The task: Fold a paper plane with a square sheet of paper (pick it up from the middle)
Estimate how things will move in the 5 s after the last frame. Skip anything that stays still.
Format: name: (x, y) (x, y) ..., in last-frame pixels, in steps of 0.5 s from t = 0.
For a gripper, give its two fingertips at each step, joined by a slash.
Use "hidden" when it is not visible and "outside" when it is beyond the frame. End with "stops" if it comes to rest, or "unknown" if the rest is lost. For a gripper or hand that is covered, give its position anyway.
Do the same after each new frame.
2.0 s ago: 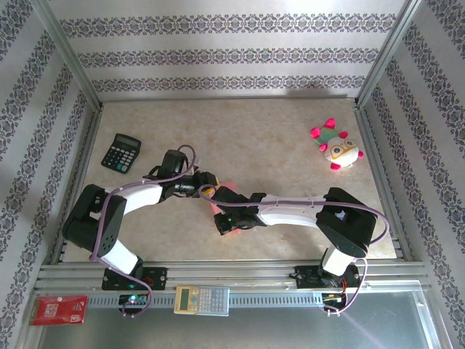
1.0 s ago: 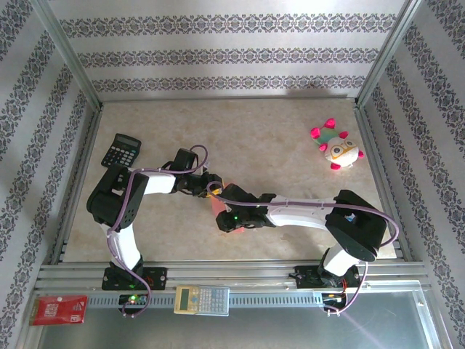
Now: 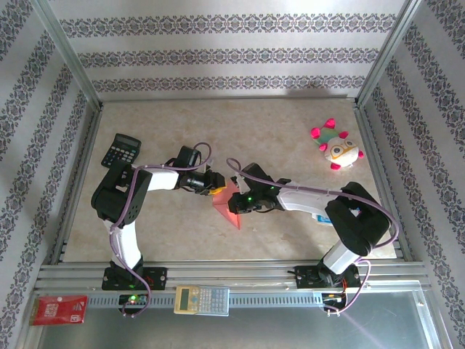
robot's left gripper: (222, 190)/(227, 187) (222, 190)/(227, 187) (222, 190)/(227, 187) (222, 190)/(227, 187) (222, 190)/(227, 187) (222, 190)/(227, 187) (222, 190)/(227, 187) (222, 190)/(227, 187) (222, 190)/(227, 187) (222, 189)/(228, 186) (210, 178)/(216, 175)

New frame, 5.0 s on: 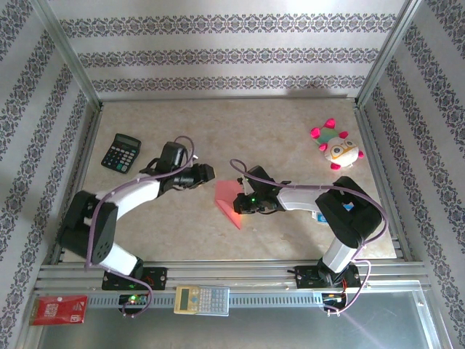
red folded paper: (230, 201) (228, 191) stops
robot's left gripper: (210, 179)/(216, 176) (219, 208)/(222, 207) (234, 214)/(234, 213) (236, 213)/(237, 213) (236, 214)/(236, 214) (234, 216)/(235, 216) (235, 215)/(237, 215) (235, 214)/(236, 214) (231, 211)/(232, 210) (229, 204)/(230, 203) (227, 204)/(229, 203)
robot's right gripper: (236, 209)/(236, 209) (233, 199)/(233, 199) stops

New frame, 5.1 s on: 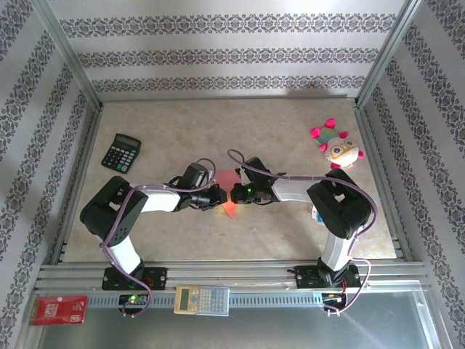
robot's left gripper: (226, 201)/(228, 200) (224, 200)/(226, 199) (224, 200)/(225, 199) (224, 200)/(225, 199) (224, 200)/(225, 199) (224, 200)/(226, 199) (227, 197)/(227, 197) (227, 197)/(228, 197) (224, 193)/(225, 192) (221, 189)/(222, 189) (217, 185)/(219, 185)
robot's right gripper: (233, 198)/(233, 198) (233, 198)/(233, 198) (234, 197)/(236, 197) (231, 197)/(234, 197) (226, 210)/(227, 210) (229, 213)/(229, 213) stops

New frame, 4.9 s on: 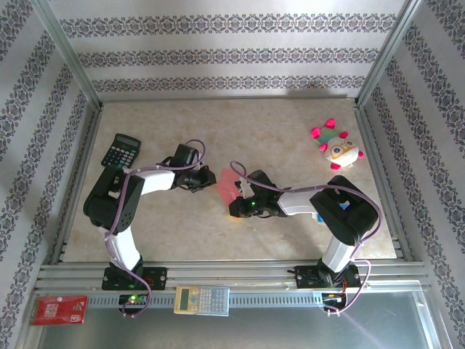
red folded paper: (231, 189) (232, 189) (233, 190) (234, 190) (232, 192) (229, 194) (226, 196) (226, 195) (226, 195) (226, 195) (228, 201)
robot's left gripper: (214, 183)/(216, 183) (227, 192)/(228, 192) (228, 192)/(229, 192) (228, 192)/(229, 192) (220, 197)/(223, 196) (203, 192)/(211, 188) (208, 196)/(217, 192) (211, 196)/(219, 192) (214, 194)/(217, 193) (217, 198)/(217, 198) (219, 202)/(219, 202)
robot's right gripper: (230, 213)/(230, 213) (230, 213)/(230, 213) (232, 214)/(232, 214) (234, 220)/(234, 220) (243, 210)/(243, 210) (228, 203)/(228, 203) (232, 204)/(232, 204) (232, 203)/(232, 203) (232, 203)/(232, 203) (232, 199)/(233, 199) (231, 204)/(237, 202)

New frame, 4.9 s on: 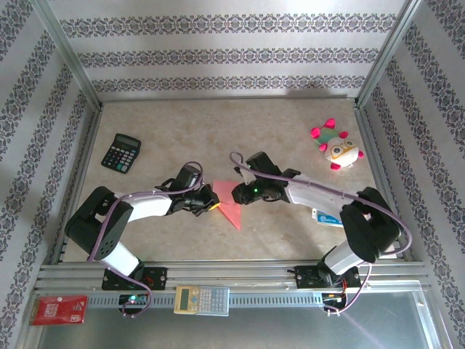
robot's left gripper: (219, 203)/(219, 203) (218, 202)/(218, 202) (218, 202)/(219, 202) (218, 202)/(219, 202) (219, 202)/(219, 201) (208, 197)/(213, 191) (206, 195)/(210, 191) (217, 203)/(218, 202) (219, 207)/(219, 207) stops
robot's right gripper: (234, 197)/(239, 195) (226, 216)/(235, 211) (226, 214)/(233, 209) (228, 211)/(234, 206) (231, 209)/(233, 207) (233, 210)/(233, 210) (230, 212)/(230, 212) (231, 211)/(232, 211) (233, 209)/(233, 209) stops

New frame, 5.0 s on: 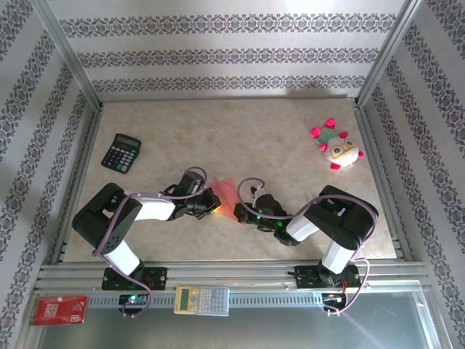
robot's left gripper: (220, 206)/(221, 205) (218, 201)/(221, 199) (225, 191)/(227, 191) (229, 193)/(230, 192) (229, 195)/(231, 193) (230, 190)/(233, 188) (231, 195)/(234, 193) stops

